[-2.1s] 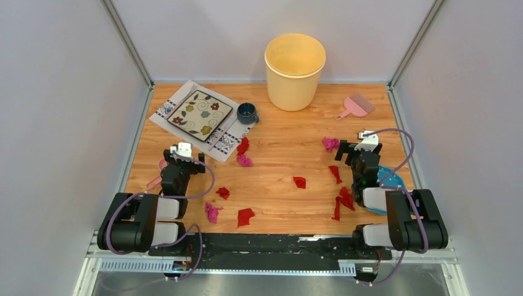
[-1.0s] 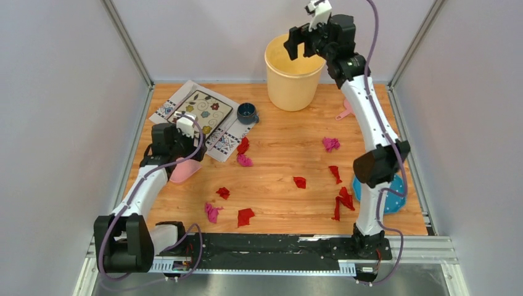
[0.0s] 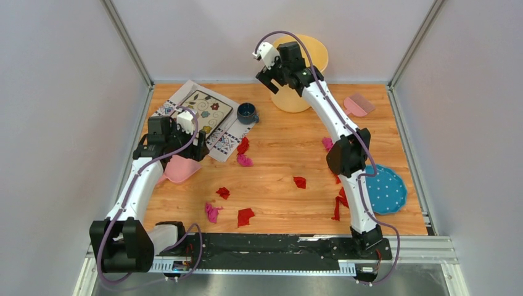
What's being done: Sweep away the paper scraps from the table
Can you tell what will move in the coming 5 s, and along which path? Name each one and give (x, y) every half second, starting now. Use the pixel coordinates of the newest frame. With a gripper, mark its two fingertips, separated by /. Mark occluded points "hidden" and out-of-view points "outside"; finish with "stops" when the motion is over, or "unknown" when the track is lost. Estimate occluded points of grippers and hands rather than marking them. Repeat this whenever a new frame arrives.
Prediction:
yellow bucket: (297, 73) (301, 76) (304, 91) (300, 114) (295, 114) stops
pink hand brush: (356, 106) (356, 106) (356, 106) (356, 106) (356, 106) (356, 106) (356, 106) (356, 106) (356, 106) (357, 109) (356, 95)
robot's right gripper: (272, 84)/(286, 65) (281, 88)/(281, 88) (282, 90)/(283, 90) (276, 119)/(276, 118) (260, 127)/(276, 112) (342, 48)/(367, 51) (349, 88)/(364, 101) (341, 105)/(357, 115) (338, 111)/(350, 120) (347, 115)/(348, 116) (355, 100)/(357, 101)

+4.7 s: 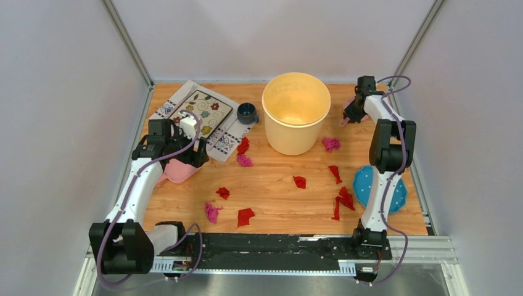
pink hand brush: (359, 112) (354, 80) (309, 81) (242, 128) (204, 147) (192, 153) (198, 157) (211, 177) (218, 189) (222, 185) (249, 156)
robot's left gripper: (193, 151)/(208, 158) (196, 147)/(211, 156) (197, 125)/(210, 145) (181, 136)/(183, 155) (199, 155)/(196, 168) (197, 160)/(197, 160) (193, 159)/(193, 160) (215, 178)/(215, 179) (216, 184)/(217, 185) (217, 184)/(217, 185) (187, 158)/(202, 174)
robot's right gripper: (347, 118)/(348, 120) (356, 90)/(358, 92) (315, 94)/(317, 95) (254, 148)/(256, 147) (216, 172)/(218, 171) (210, 174)/(212, 173) (249, 169)/(266, 144) (233, 174)/(244, 148) (221, 177)/(225, 160) (222, 177)/(223, 176) (252, 149)/(253, 148)

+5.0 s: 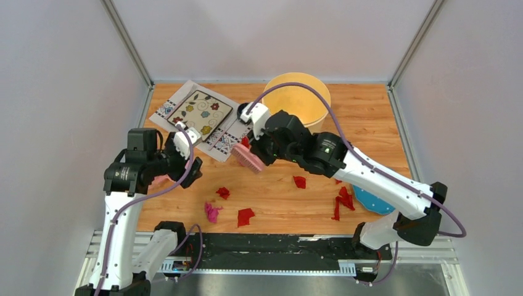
pink hand brush: (249, 157) (247, 141) (235, 135) (225, 145) (214, 165) (202, 186) (227, 190) (258, 187) (268, 170) (250, 169) (227, 176)
pink dustpan: (176, 168) (176, 168) (176, 168) (176, 168) (176, 167) (177, 166) (179, 156) (196, 165) (205, 179) (207, 185) (213, 185)
red paper scrap: (222, 193) (222, 193) (222, 193) (222, 193) (222, 193) (222, 193) hidden (237, 178) (237, 178) (231, 183) (221, 190)
magenta paper scrap: (212, 213) (212, 213) (212, 213) (212, 213) (212, 213) (213, 212) (241, 200) (267, 195) (275, 194) stops
red paper scrap: (245, 217) (245, 217) (245, 217) (245, 217) (245, 217) (245, 217) (246, 216) (256, 217) (263, 218) stops
robot's left gripper: (188, 158)/(203, 174) (151, 172)/(169, 180) (153, 182)/(167, 193) (145, 175)/(157, 186) (154, 184)/(162, 194) (155, 184)/(157, 186) (149, 173)/(152, 176) (174, 182)/(176, 186) (173, 189)/(175, 193) (178, 192)/(179, 197) (182, 193)/(184, 197)
robot's right gripper: (252, 150)/(252, 149) (262, 135)/(263, 134) (251, 114)/(252, 114) (230, 135)/(231, 134) (231, 138)/(232, 138) (206, 171)/(207, 171) (221, 178)/(222, 177) (267, 176)/(268, 175) (286, 159)/(287, 159) (255, 154)/(256, 154) (226, 165)/(227, 165)

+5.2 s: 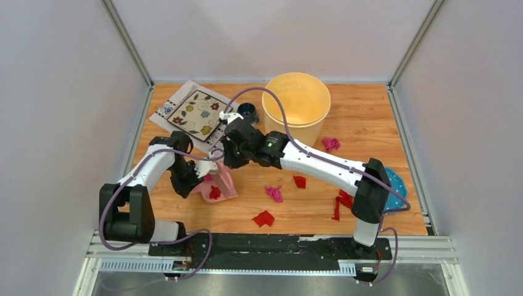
pink hand brush: (224, 174) (253, 149) (300, 133) (337, 140) (346, 146) (346, 148) (336, 148) (275, 145) (251, 141) (254, 146) (262, 159)
pink dustpan: (213, 184) (218, 169) (226, 133) (245, 89) (278, 78) (283, 78) (273, 67) (203, 75) (176, 117) (183, 138) (207, 158)
red paper scrap: hidden hidden (243, 146) (243, 146) (243, 146) (243, 146) hidden (243, 146) hidden hidden (254, 194)
magenta paper scrap: (209, 177) (214, 163) (218, 129) (227, 93) hidden (280, 88) hidden hidden hidden hidden hidden
red paper scrap: (215, 192) (220, 178) (226, 143) (241, 102) (273, 96) hidden hidden hidden hidden hidden hidden
robot's left gripper: (185, 193)/(186, 197) (192, 187)/(194, 191) (197, 150)/(199, 153) (217, 106)/(220, 110) (248, 86)/(250, 91) (255, 76)/(254, 80) (250, 62)/(250, 66) (177, 82)/(181, 87) (153, 155)/(158, 157) (163, 158)/(168, 160) (185, 176)/(189, 180)
robot's right gripper: (226, 162)/(227, 162) (255, 138)/(256, 138) (319, 125)/(321, 125) (346, 137)/(348, 137) (355, 141)/(357, 141) (354, 142)/(356, 143) (352, 145)/(354, 145) (290, 143)/(291, 142) (236, 137)/(236, 136) (246, 160)/(246, 158) (258, 166)/(259, 165)

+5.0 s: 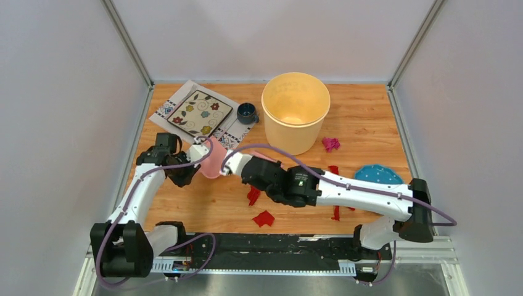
pink hand brush: (263, 159) hidden (301, 186) (255, 183) (274, 155) (311, 147) (316, 158) (311, 162) (303, 168) (283, 187) (270, 206)
pink dustpan: (208, 159) (221, 193) (229, 196) (236, 190) (243, 177) (243, 131) (244, 89) (282, 79) (286, 72) (257, 72) (204, 110)
red paper scrap: (254, 194) (254, 193) (254, 193) (231, 189) (234, 180) (234, 138) (235, 99) (275, 78) (296, 95) hidden hidden
magenta paper scrap: hidden (275, 193) (275, 193) (240, 197) (249, 181) (250, 136) (251, 98) (295, 91) (304, 114) hidden hidden
red paper scrap: hidden (300, 182) (291, 181) (241, 183) (248, 167) (244, 118) (240, 81) (283, 74) (315, 103) hidden hidden
robot's left gripper: (186, 178)/(189, 182) (191, 195)/(191, 199) (200, 196)/(200, 200) (209, 194)/(210, 198) (214, 185)/(215, 189) (214, 148)/(217, 152) (215, 110)/(218, 115) (249, 83)/(250, 89) (254, 72)/(253, 76) (201, 65)/(204, 70) (177, 134)/(181, 138)
robot's right gripper: (261, 163)/(262, 162) (319, 162)/(320, 162) (297, 172)/(298, 172) (253, 173)/(254, 173) (282, 145)/(283, 145) (322, 144)/(323, 144) (322, 152)/(323, 152) (316, 155)/(318, 155) (313, 157)/(314, 156) (273, 195)/(274, 194) (267, 188)/(267, 187)

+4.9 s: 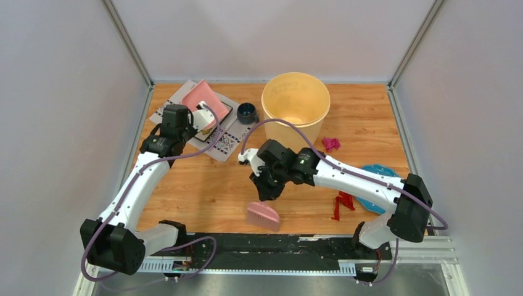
pink hand brush: (263, 213) (316, 162) (360, 141) (340, 136) (319, 155) (311, 173) (311, 182) (282, 183) (262, 169) (318, 151) (359, 154)
pink dustpan: (203, 107) (211, 133) (221, 159) (222, 168) (229, 177) (236, 184) (238, 188) (241, 186) (245, 180) (251, 147) (268, 95)
red paper scrap: hidden (281, 194) (281, 194) (281, 194) (281, 194) (281, 194) (281, 194) (259, 193) (247, 193) (258, 159) (276, 109)
magenta paper scrap: (330, 144) (330, 144) (329, 145) (321, 152) (301, 164) (282, 175) (277, 177) (254, 181) (238, 182) (244, 148) (261, 94)
robot's left gripper: (176, 127)/(180, 131) (184, 156)/(188, 160) (193, 176)/(196, 180) (193, 186)/(196, 190) (198, 188)/(200, 192) (208, 193)/(209, 197) (209, 189)/(210, 194) (212, 186)/(212, 190) (214, 187)/(214, 191) (220, 174)/(222, 178) (238, 105)/(241, 110)
robot's right gripper: (262, 198)/(262, 197) (292, 168)/(293, 168) (366, 125)/(367, 125) (342, 110)/(343, 110) (329, 146)/(330, 146) (300, 167)/(301, 166) (317, 170)/(319, 170) (292, 171)/(294, 171) (259, 164)/(260, 163) (328, 136)/(330, 135) (370, 142)/(371, 142)

